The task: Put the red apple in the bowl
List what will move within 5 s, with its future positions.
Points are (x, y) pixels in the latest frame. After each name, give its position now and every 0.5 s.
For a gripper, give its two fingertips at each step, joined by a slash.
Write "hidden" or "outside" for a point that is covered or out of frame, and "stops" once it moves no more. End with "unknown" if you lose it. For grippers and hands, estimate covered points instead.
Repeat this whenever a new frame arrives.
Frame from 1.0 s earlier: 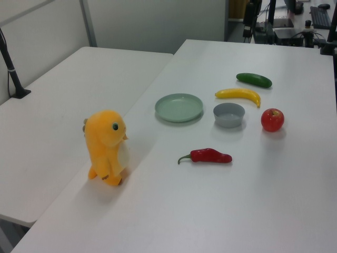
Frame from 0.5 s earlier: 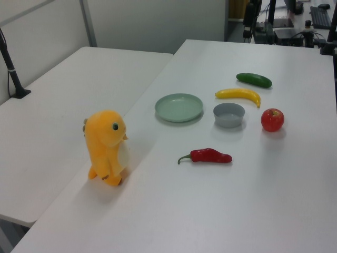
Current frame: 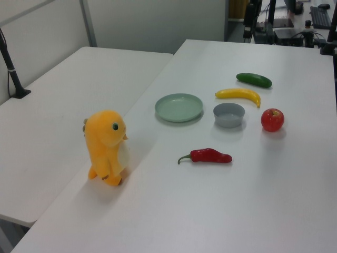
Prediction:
red apple: (272, 120) (272, 120) (272, 120) (272, 120) (272, 120) (272, 120) (272, 120) (272, 120) (271, 115) (266, 95) (259, 64)
gripper: (252, 28)/(247, 38) (256, 30)/(251, 40) (285, 49)/(285, 59) (295, 78)/(298, 88) (289, 98)/(291, 110) (276, 106)/(276, 119) (275, 110)/(275, 123) (275, 113)/(275, 123) (274, 111)/(273, 121) (269, 85)/(268, 95) (263, 50)/(261, 58)

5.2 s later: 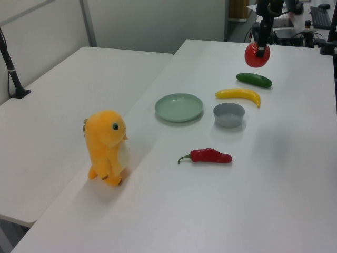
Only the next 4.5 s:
red apple: (257, 55) (242, 68) (231, 86) (229, 100) (229, 110) (229, 113) stops
gripper: (262, 49)/(259, 57) (247, 61)/(244, 69) (236, 80)/(232, 88) (233, 94)/(230, 103) (233, 105)/(230, 114) (233, 107)/(230, 116) (233, 105)/(230, 116) (239, 78)/(234, 88) (255, 34)/(244, 41) (265, 23)/(254, 29)

